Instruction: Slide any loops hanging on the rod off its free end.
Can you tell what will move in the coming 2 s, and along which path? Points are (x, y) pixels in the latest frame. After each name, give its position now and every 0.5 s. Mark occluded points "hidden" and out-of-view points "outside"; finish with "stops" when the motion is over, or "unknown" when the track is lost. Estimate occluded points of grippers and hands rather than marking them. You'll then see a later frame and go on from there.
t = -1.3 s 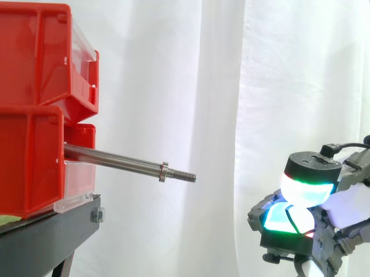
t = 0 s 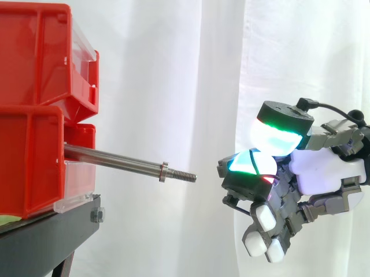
robot's hand: (285, 180) (283, 180) (280, 181) (280, 181) (276, 182)

